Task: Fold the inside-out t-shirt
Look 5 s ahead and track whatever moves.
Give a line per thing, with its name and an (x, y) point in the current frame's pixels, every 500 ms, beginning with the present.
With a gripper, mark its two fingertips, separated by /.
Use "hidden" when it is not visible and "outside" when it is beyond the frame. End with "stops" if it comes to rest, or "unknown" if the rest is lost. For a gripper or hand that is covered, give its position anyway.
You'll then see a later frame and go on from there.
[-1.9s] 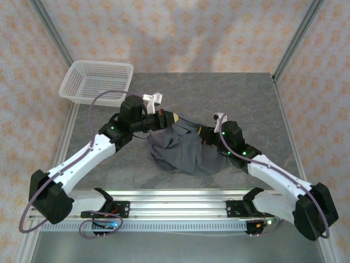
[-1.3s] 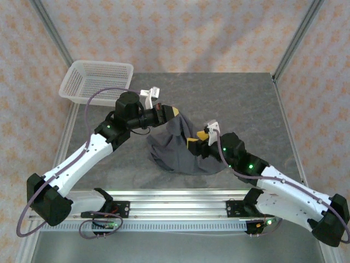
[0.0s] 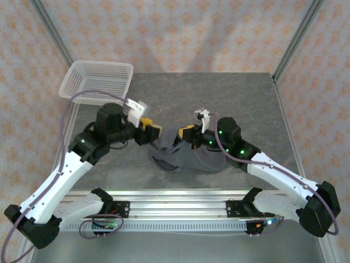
robot's left gripper: (152, 121)/(161, 128) (162, 138)/(170, 150) (165, 140)/(165, 140) (167, 131)/(167, 131) (168, 130)/(168, 130) (159, 122)/(159, 122) (162, 122)/(162, 122) (164, 118)/(164, 118) (164, 119)/(164, 119) (156, 117)/(162, 120) (160, 129)/(169, 137)
robot's right gripper: (179, 130)/(179, 130) (179, 131)/(179, 131) (179, 132)/(179, 132) (177, 148)/(184, 142) (170, 140)/(176, 134) (173, 136)/(173, 136) (182, 139)/(188, 137) (167, 139)/(170, 139) (166, 139)/(170, 138) (166, 133)/(166, 133) (174, 118)/(174, 118)

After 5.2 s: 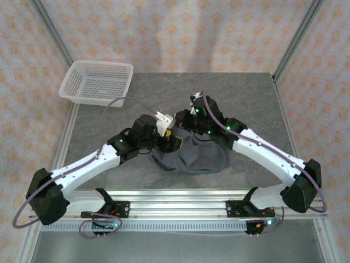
dark grey t-shirt: (190, 150) (189, 150) (188, 151) (188, 151) (189, 150) (191, 148) (192, 147) (192, 149) (192, 151) (190, 146) (187, 131)
robot's left gripper: (171, 132)/(181, 140) (176, 125)/(176, 125) (176, 126)/(176, 126) (176, 126)/(176, 126) (176, 127)/(176, 127) (161, 121)/(172, 126) (154, 120)/(168, 126) (152, 121)/(166, 126) (172, 126)/(185, 130) (172, 147)/(172, 147) (165, 117)/(166, 118)
robot's right gripper: (174, 118)/(174, 118) (184, 116)/(188, 118) (195, 140)/(206, 136) (183, 128)/(194, 122) (194, 119)/(196, 119) (198, 111)/(198, 111) (231, 107)/(231, 107) (194, 165)/(200, 165) (207, 128)/(219, 133) (191, 135)/(191, 135) (197, 87)/(198, 87)

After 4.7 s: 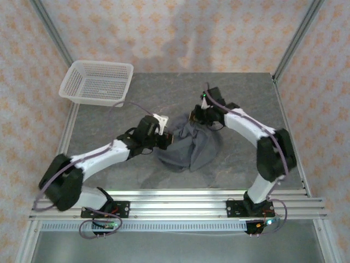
dark grey t-shirt: (189, 142) (185, 123) (191, 140) (189, 140) (186, 139) (186, 140) (186, 140) (191, 142) (191, 146) (190, 155) (190, 156)
robot's left gripper: (172, 138)/(172, 138) (156, 126)/(167, 130) (160, 125)/(171, 127) (163, 144)/(163, 144) (155, 137)/(161, 136) (148, 147)/(157, 145) (154, 132)/(154, 132) (165, 145)/(165, 145) (163, 165)/(173, 172) (156, 133)/(167, 132) (172, 140)/(172, 140)
robot's right gripper: (192, 118)/(192, 118) (191, 115)/(191, 115) (191, 130)/(202, 129) (193, 132)/(193, 132) (208, 138)/(218, 138) (172, 136)/(181, 132) (214, 133)/(214, 133) (203, 142)/(212, 142) (192, 135)/(203, 135) (195, 156)/(195, 156) (196, 151)/(197, 151)

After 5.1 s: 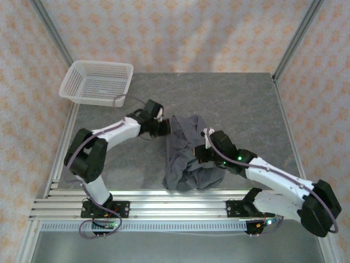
dark grey t-shirt: (190, 156) (172, 144) (172, 145) (172, 138) (174, 134) (174, 133) (173, 133) stops
robot's left gripper: (170, 131)/(170, 131) (157, 94)/(157, 94) (155, 99)/(155, 99) (141, 91)/(150, 87) (162, 140)/(171, 142) (181, 145)/(181, 145) (178, 126)/(178, 126) (173, 125)/(173, 125) (172, 125)/(172, 125) (172, 124)/(172, 124) (159, 123)/(162, 121)
robot's right gripper: (195, 150)/(196, 149) (186, 176)/(190, 173) (161, 149)/(171, 144) (171, 129)/(171, 129) (180, 118)/(180, 118) (179, 119)/(179, 119) (188, 150)/(195, 151) (184, 149)/(194, 146) (178, 138)/(183, 135) (171, 139)/(176, 137) (173, 133)/(173, 133)

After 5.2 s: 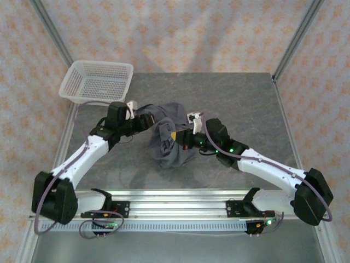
robot's left gripper: (146, 123)/(153, 120) (154, 133)/(161, 136) (160, 132)/(168, 136) (165, 124)/(165, 124) (164, 123)/(164, 123) (164, 124)/(164, 124) (151, 124)/(155, 124) (154, 135)/(158, 136) (166, 152)/(174, 150) (161, 132)/(161, 132) (168, 131)/(168, 131)
robot's right gripper: (174, 134)/(174, 134) (176, 129)/(176, 129) (174, 130)/(174, 130) (180, 129)/(181, 129) (179, 137)/(183, 136) (173, 135)/(173, 135) (179, 130)/(179, 130) (181, 127)/(181, 127) (182, 127)/(182, 127) (206, 121)/(206, 121) (189, 138)/(200, 135)

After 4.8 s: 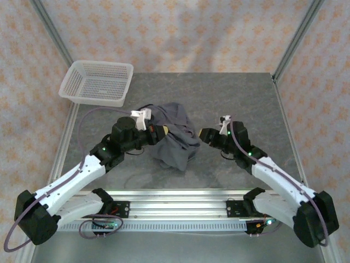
robot's left gripper: (167, 129)/(167, 129) (167, 133)/(167, 133) (161, 132)/(162, 132) (143, 124)/(155, 126) (148, 131)/(158, 134) (174, 138)/(180, 141) (171, 125)/(177, 127) (176, 123)/(176, 123) (177, 120)/(177, 120) (188, 137)/(194, 141) (184, 136)/(191, 141)
robot's right gripper: (200, 132)/(206, 134) (178, 141)/(188, 133) (175, 135)/(175, 135) (180, 126)/(180, 126) (181, 124)/(181, 124) (182, 123)/(182, 123) (182, 124)/(182, 124) (190, 123)/(190, 123) (199, 132)/(203, 133) (210, 140)/(218, 142) (215, 140)/(223, 144)

